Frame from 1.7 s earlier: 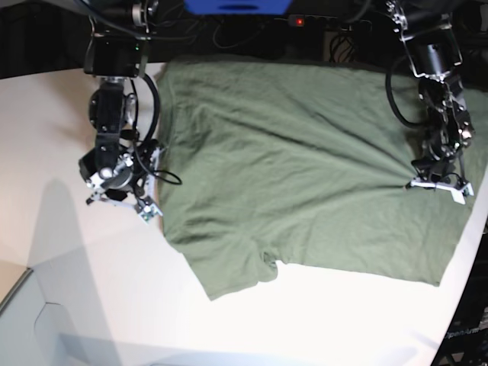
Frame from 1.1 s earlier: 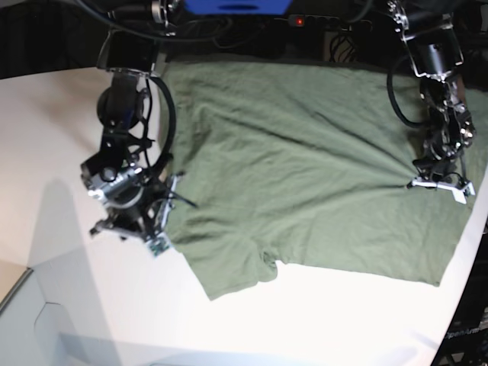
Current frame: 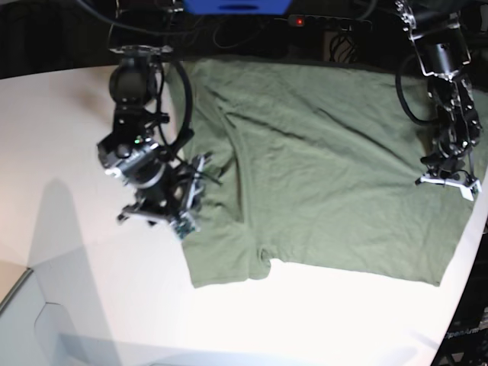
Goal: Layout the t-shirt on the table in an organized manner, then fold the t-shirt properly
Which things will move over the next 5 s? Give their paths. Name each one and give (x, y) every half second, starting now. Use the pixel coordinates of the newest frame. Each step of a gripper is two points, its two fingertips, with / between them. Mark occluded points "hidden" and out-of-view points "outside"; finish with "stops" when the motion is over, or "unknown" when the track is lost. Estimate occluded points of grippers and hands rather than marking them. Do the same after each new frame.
green t-shirt: (320, 166) (320, 166) (315, 168) (286, 174) (258, 177) (261, 180) (265, 188) (267, 197) (267, 197) (266, 196) (263, 190)
robot's left gripper: (434, 184)/(434, 184) (433, 185)/(433, 185) (427, 192)/(427, 192) (424, 209)/(424, 209) (423, 196)/(423, 196) (413, 166)/(413, 166) (418, 196)/(418, 196) (426, 219)/(426, 219) (429, 153)/(429, 153) (433, 159)/(432, 159) (433, 170)/(432, 170)
robot's right gripper: (199, 207)/(184, 217) (202, 170)/(189, 179) (197, 192)/(185, 200) (132, 237)/(119, 242) (98, 295)/(84, 297) (127, 199)/(112, 203) (140, 213)/(127, 216) (122, 246)/(107, 250) (138, 179)/(122, 184) (144, 152)/(129, 157) (143, 124)/(128, 128)

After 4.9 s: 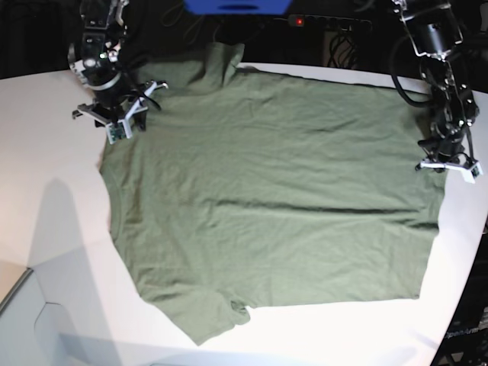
green t-shirt: (264, 191) (260, 188) (256, 185) (254, 192) (254, 197) stops
robot's left gripper: (433, 169)/(433, 169) (435, 173)/(434, 173) (438, 145)/(438, 145) (430, 136)/(429, 136) (415, 148)/(414, 148) (427, 154)/(427, 154) (424, 163)/(424, 163) (450, 115)/(437, 120) (456, 106)/(439, 110) (444, 106)/(428, 111) (427, 113)/(426, 113)
robot's right gripper: (143, 124)/(129, 129) (119, 138)/(104, 142) (150, 159)/(135, 164) (148, 199)/(135, 203) (128, 234)/(113, 238) (133, 163)/(118, 169) (126, 155)/(110, 160) (130, 125)/(107, 131) (122, 115)/(97, 119) (122, 109)/(97, 113) (139, 93)/(114, 100)

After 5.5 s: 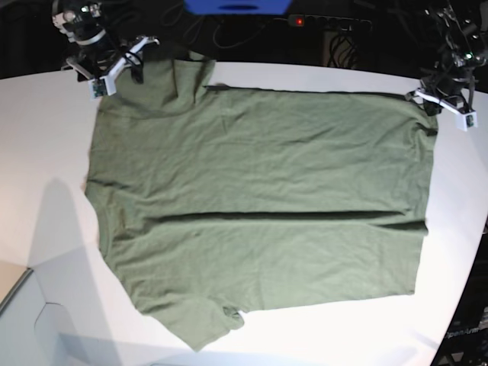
green t-shirt: (254, 198) (254, 198) (257, 198) (260, 197) (260, 205) (258, 224) (259, 230) stops
robot's left gripper: (428, 113)/(427, 113) (428, 113)/(427, 113) (428, 113)/(427, 113) (449, 114)/(448, 115) (453, 140)/(452, 140) (450, 174)/(449, 174) (446, 184)/(445, 184) (446, 195)/(445, 195) (441, 197)/(440, 198) (440, 193)/(438, 194) (468, 194)/(442, 207)
robot's right gripper: (140, 82)/(116, 88) (146, 77)/(123, 82) (129, 82)/(128, 82) (133, 103)/(132, 104) (132, 126)/(130, 127) (133, 157)/(131, 157) (131, 186)/(130, 187) (134, 205)/(132, 205) (136, 204)/(135, 204) (149, 210)/(142, 212) (125, 198)/(105, 203)

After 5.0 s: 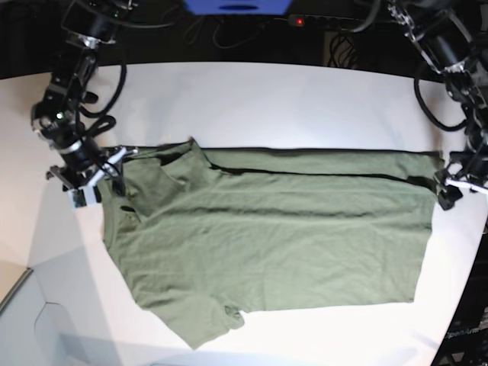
green t-shirt: (260, 233) (260, 233) (260, 233) (260, 233) (260, 233) (258, 223) (258, 253) (259, 236) (258, 197) (259, 179) (259, 175)
robot's left gripper: (468, 194)/(442, 207) (453, 163)/(428, 177) (434, 167)/(427, 171) (431, 169)/(430, 170) (431, 168)/(430, 169) (437, 165)/(436, 165) (448, 215)/(447, 216) (456, 190)/(455, 191) (448, 145)/(447, 146) (443, 111)/(442, 111) (444, 114)/(443, 115)
robot's right gripper: (125, 198)/(105, 203) (120, 183)/(100, 188) (108, 179)/(87, 182) (116, 154)/(97, 157) (114, 157)/(100, 159) (95, 152)/(93, 153) (86, 214)/(85, 215) (86, 175)/(85, 175) (93, 107)/(92, 107) (93, 93)/(92, 93) (93, 96)/(91, 96)

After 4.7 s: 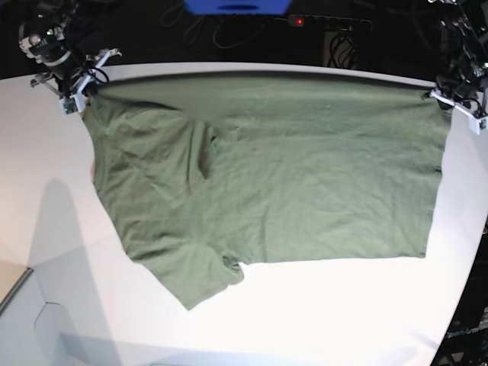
robot's left gripper: (443, 108)/(442, 108) (448, 116)/(440, 118) (460, 118)/(442, 124) (484, 171)/(467, 181) outside/(479, 197) outside/(477, 195) (464, 225)/(446, 233) (431, 245)/(413, 251) (431, 232)/(413, 238) (425, 228)/(409, 233) (415, 235)/(414, 235)
robot's right gripper: (93, 95)/(91, 96) (99, 93)/(85, 97) (93, 117)/(76, 122) (91, 191)/(72, 194) (136, 270)/(116, 273) (131, 256)/(112, 255) (133, 251)/(120, 251) (123, 246)/(122, 246) (115, 242)/(114, 242) stops

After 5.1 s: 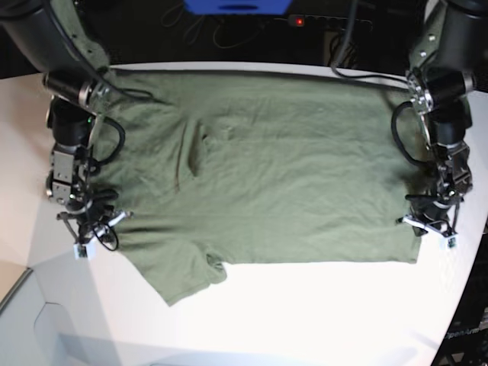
green t-shirt: (255, 174) (256, 166) (257, 153) (258, 140) (259, 127) (259, 122) (259, 119) stops
robot's left gripper: (416, 236)/(415, 237) (426, 242)/(425, 242) (435, 226)/(434, 226) (445, 210)/(444, 210) (451, 174)/(450, 174) (447, 166)/(446, 166) (451, 165)/(450, 165) (440, 131)/(439, 131) (437, 136)/(427, 140) stops
robot's right gripper: (111, 240)/(109, 240) (105, 239)/(104, 239) (93, 211)/(92, 212) (98, 176)/(97, 176) (93, 164)/(92, 165) (96, 139)/(95, 139) (97, 134)/(96, 134) (98, 133)/(97, 133) (106, 126)/(90, 130) (101, 152)/(77, 157) (153, 188)/(131, 197)

